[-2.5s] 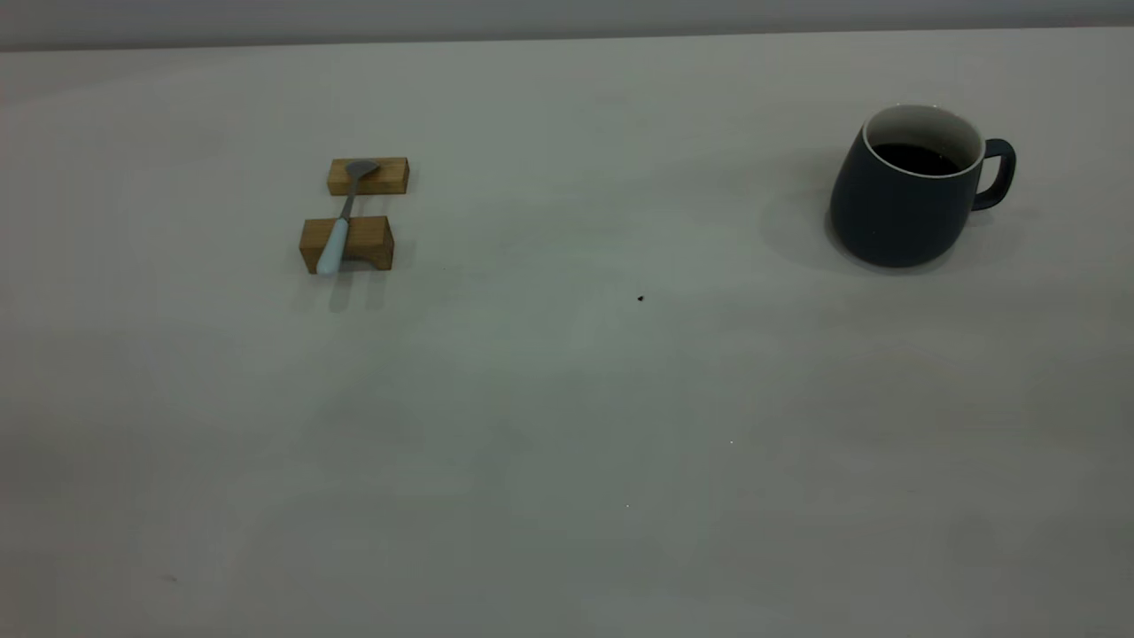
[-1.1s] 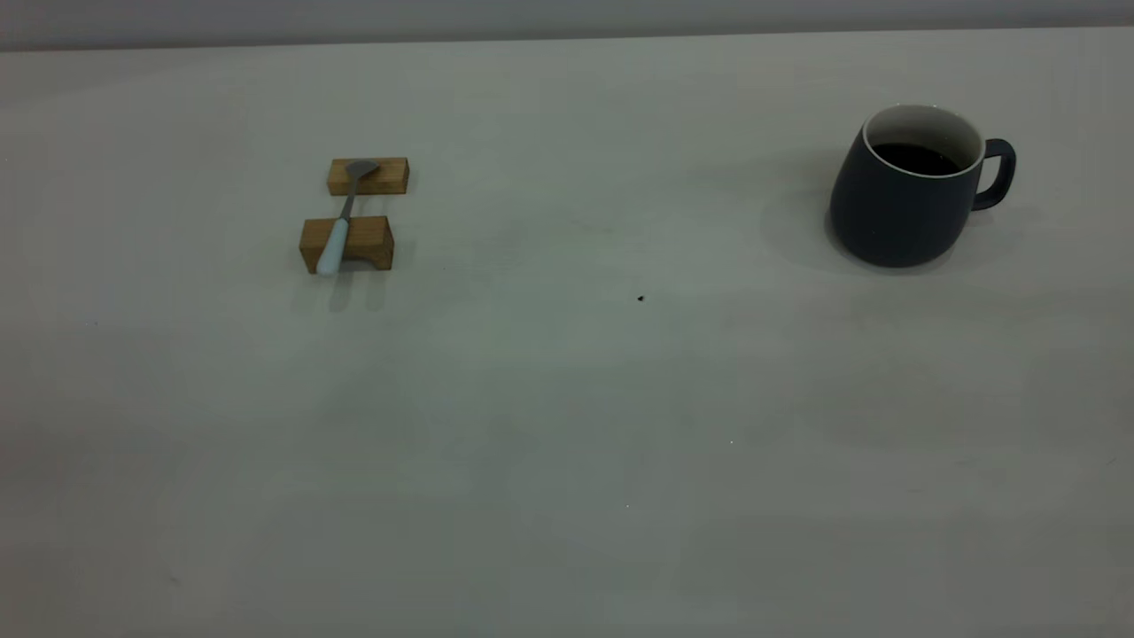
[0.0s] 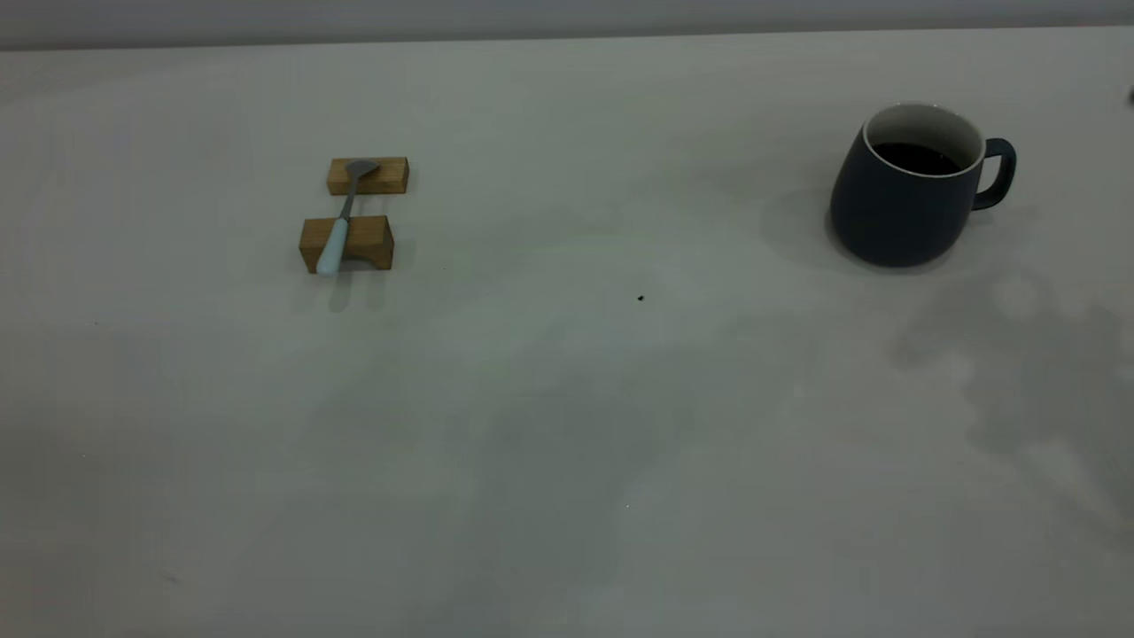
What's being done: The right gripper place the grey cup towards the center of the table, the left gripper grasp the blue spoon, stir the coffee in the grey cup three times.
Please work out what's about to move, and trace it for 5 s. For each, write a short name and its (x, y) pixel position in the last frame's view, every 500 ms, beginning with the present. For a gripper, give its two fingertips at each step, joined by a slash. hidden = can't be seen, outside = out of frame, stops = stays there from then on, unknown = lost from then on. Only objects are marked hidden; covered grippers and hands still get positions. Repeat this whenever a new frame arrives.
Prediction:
dark grey cup of coffee: (914, 186) (914, 186) (914, 185) (913, 183) (911, 184) (858, 191) (716, 218) (660, 226) stops
robot's right gripper: outside (1061, 162)/(1075, 102) (1032, 187)/(1027, 114) (996, 189)/(979, 114) (989, 204)/(975, 161) (931, 200)/(928, 184) (773, 230)/(771, 213) (725, 232)/(725, 214) (730, 214)/(734, 139) outside outside

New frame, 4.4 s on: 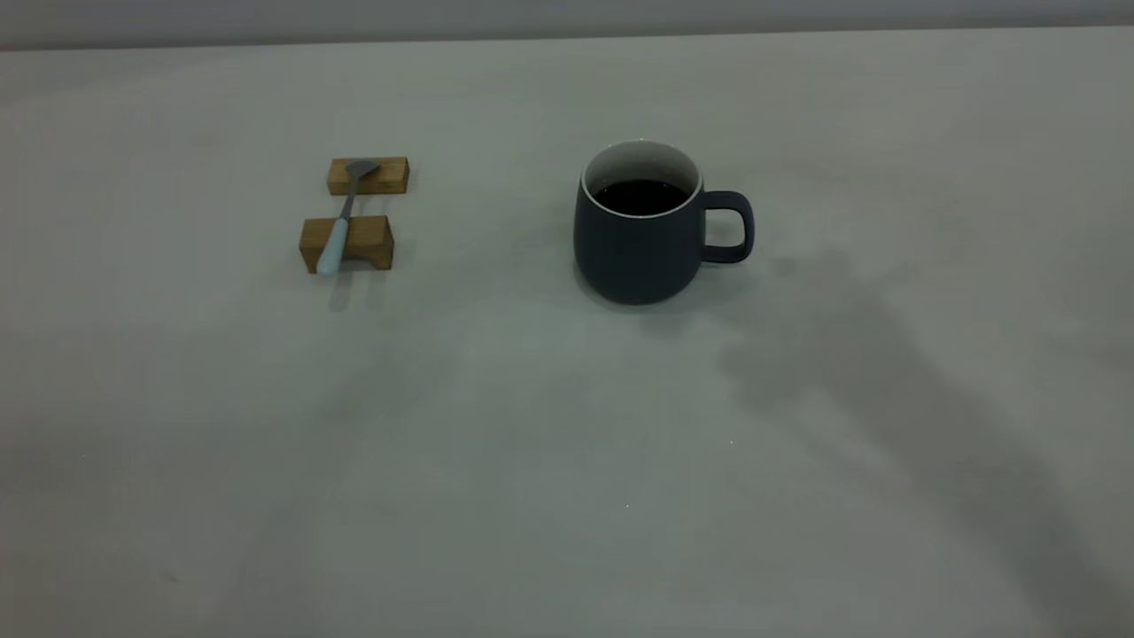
robot's left gripper: outside outside outside outside outside outside outside outside (46, 50)/(151, 48) (227, 226)/(313, 223) (276, 280)/(352, 275)

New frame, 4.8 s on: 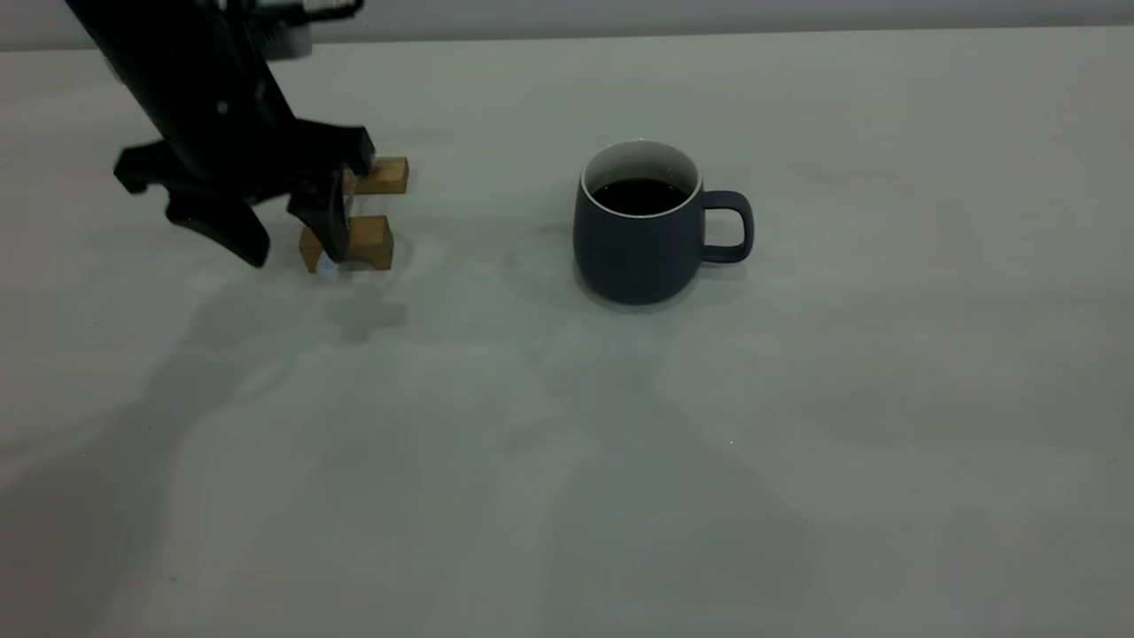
blue-handled spoon: (346, 218) (346, 218) (339, 156) (366, 36) (531, 7) (639, 74) (637, 145) (641, 162) (655, 161) (669, 160) (659, 156)
robot's left gripper: (263, 258)/(344, 254) (297, 289)/(364, 284) (328, 268)/(348, 267) (359, 63)/(381, 47) outside outside (688, 103)/(684, 86) (708, 95)/(706, 76) (692, 120)/(688, 105) (715, 83)/(713, 64) (683, 96)/(681, 81)

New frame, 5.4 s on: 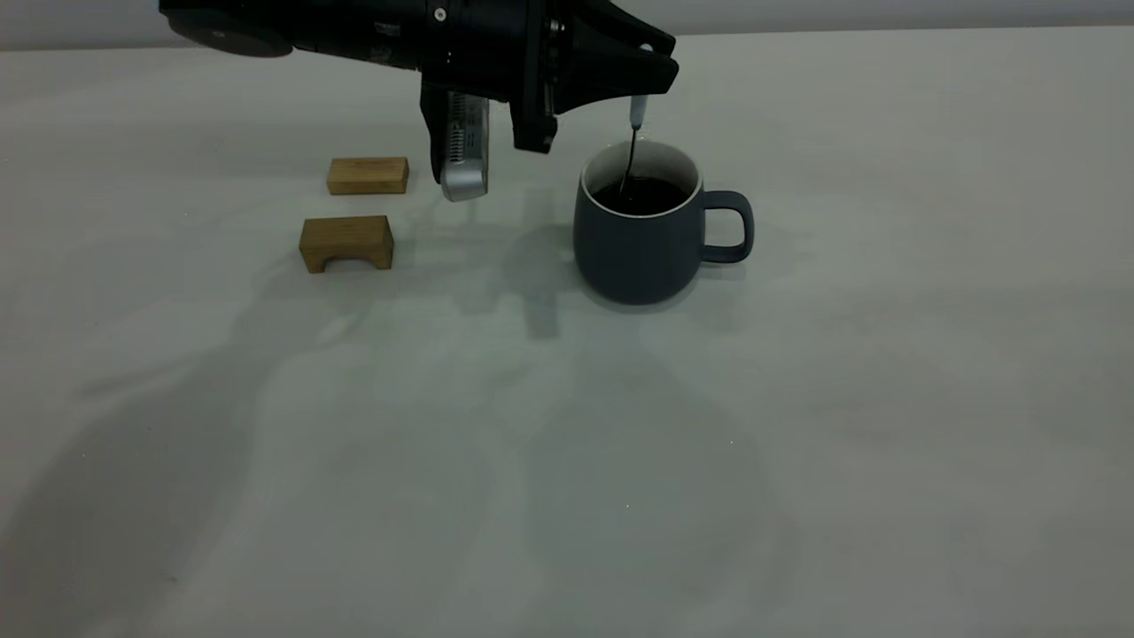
blue-handled spoon: (633, 151) (649, 176) (665, 179) (680, 178) stops
robot's left gripper: (677, 83)/(675, 64) (690, 108)/(692, 89) (663, 136)/(663, 107) (668, 84)/(671, 50) outside outside outside outside outside outside outside

